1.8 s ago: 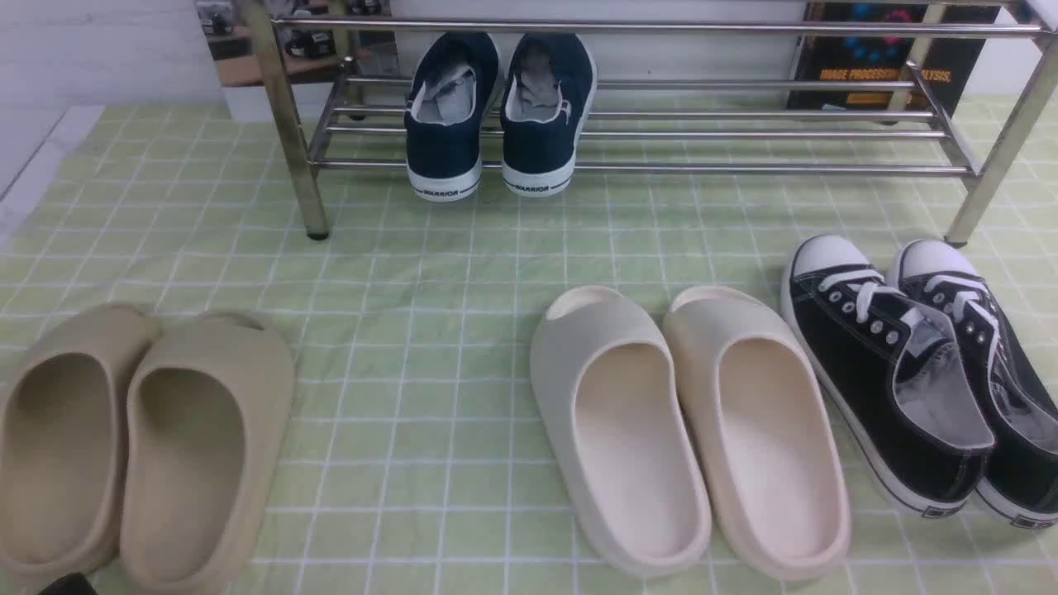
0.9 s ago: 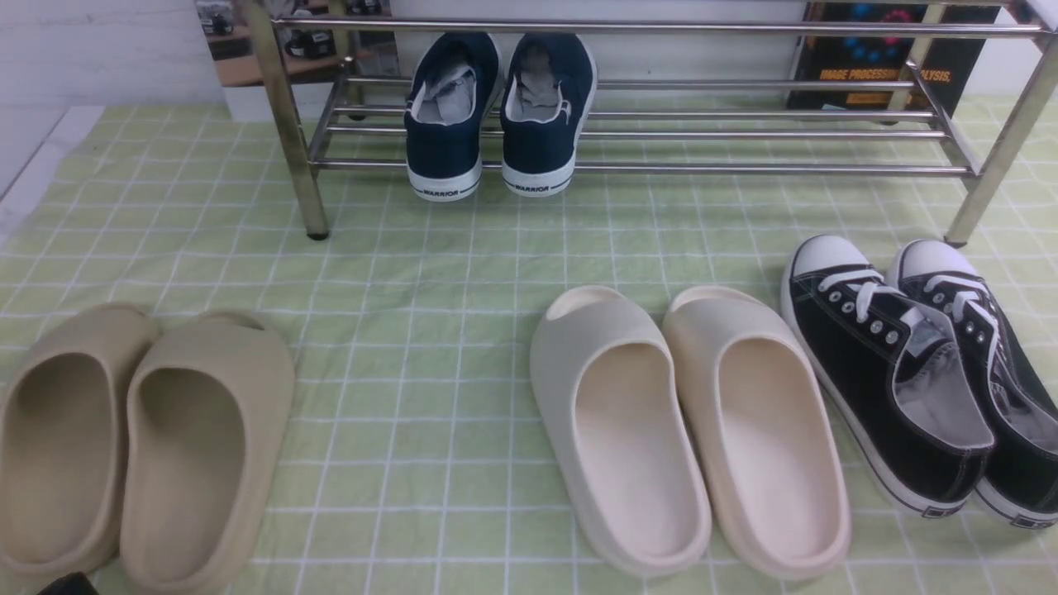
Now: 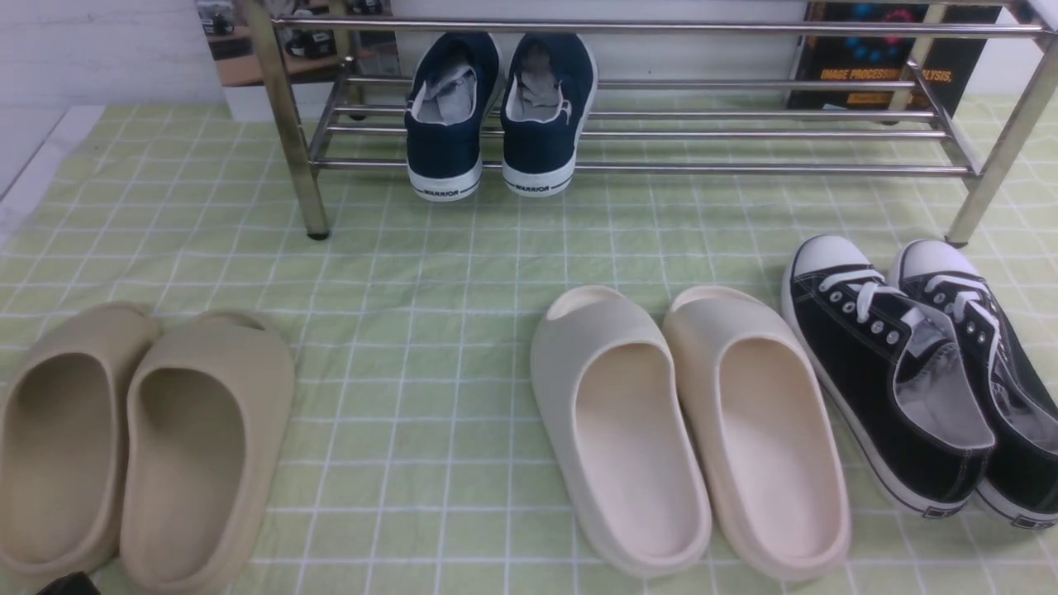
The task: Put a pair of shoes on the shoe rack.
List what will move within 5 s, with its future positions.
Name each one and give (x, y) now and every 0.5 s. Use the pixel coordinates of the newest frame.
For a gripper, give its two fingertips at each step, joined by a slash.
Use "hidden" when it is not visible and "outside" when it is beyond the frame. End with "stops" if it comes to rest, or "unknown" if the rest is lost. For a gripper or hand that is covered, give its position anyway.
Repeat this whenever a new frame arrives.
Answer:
black canvas sneaker: (888, 377) (888, 377) (888, 377) (893, 378) (887, 332) (856, 210) (816, 137) (787, 114) (776, 116) (772, 126) (772, 126)
robot's right gripper: outside outside (943, 421)/(968, 406) (888, 469)/(916, 453) (938, 379)/(940, 378) (871, 254)/(873, 253) (800, 168)/(802, 167) (779, 144)/(781, 143) (771, 146)/(779, 141) (788, 122)/(836, 101) (920, 171)/(930, 166)

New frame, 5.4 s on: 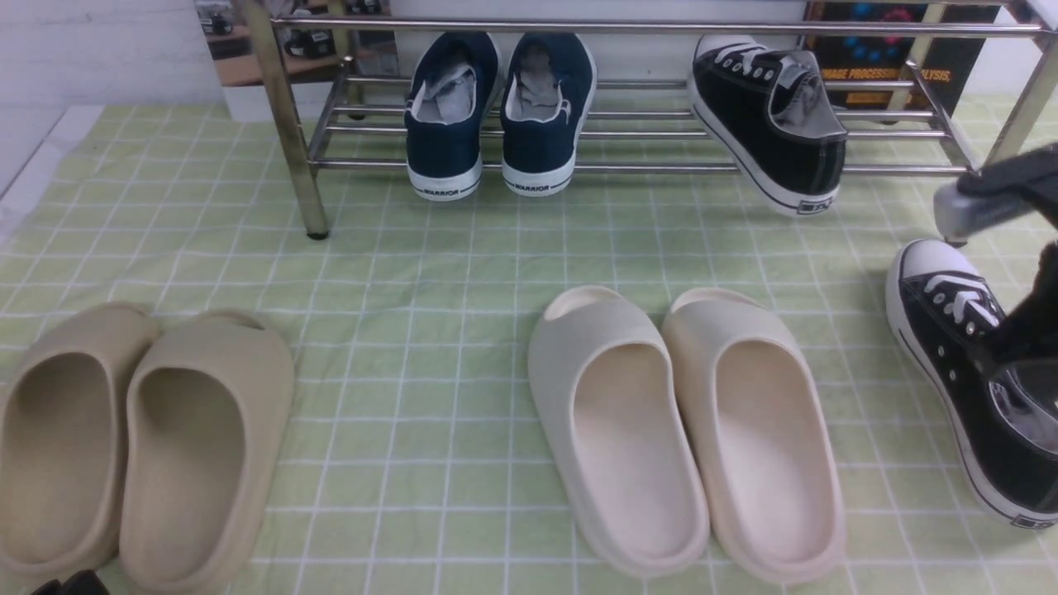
black canvas sneaker: (984, 382) (982, 383) (981, 383) (954, 297) (921, 189) (896, 138) (877, 127) (859, 116) (854, 122) stops
robot's right gripper: (1029, 394)/(1030, 394) (974, 435)/(1020, 420) (974, 457)/(988, 452) (1006, 339)/(1009, 338) (946, 217)/(949, 216) (863, 156)/(865, 155) (856, 154)/(858, 153) (843, 155)/(846, 153) (865, 147)/(902, 128) (940, 115)/(944, 113) outside

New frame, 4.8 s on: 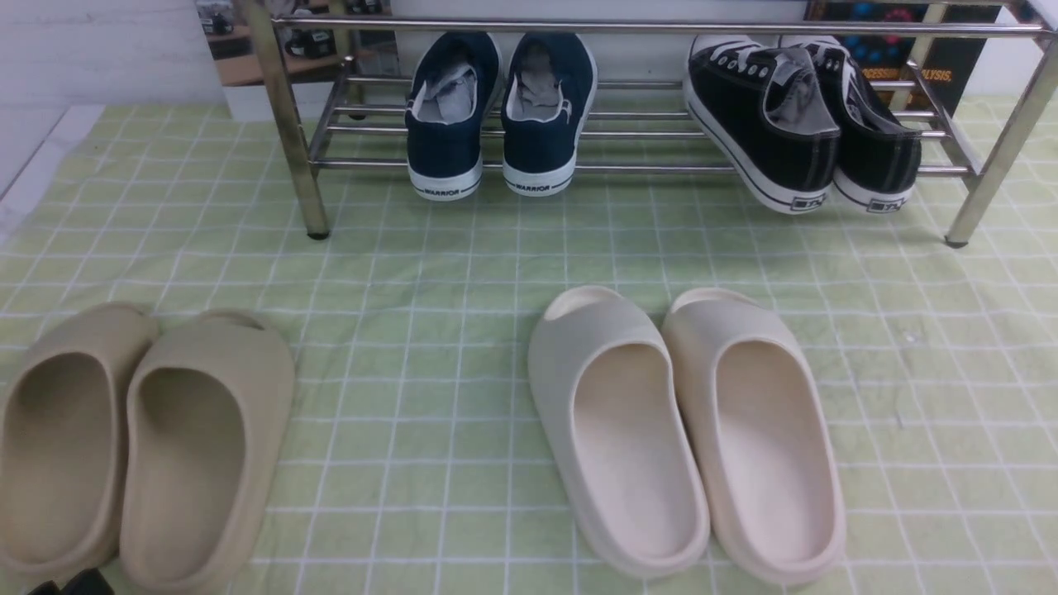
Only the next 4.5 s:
robot's right gripper: (1056, 166)/(1056, 166) outside outside outside outside outside stops

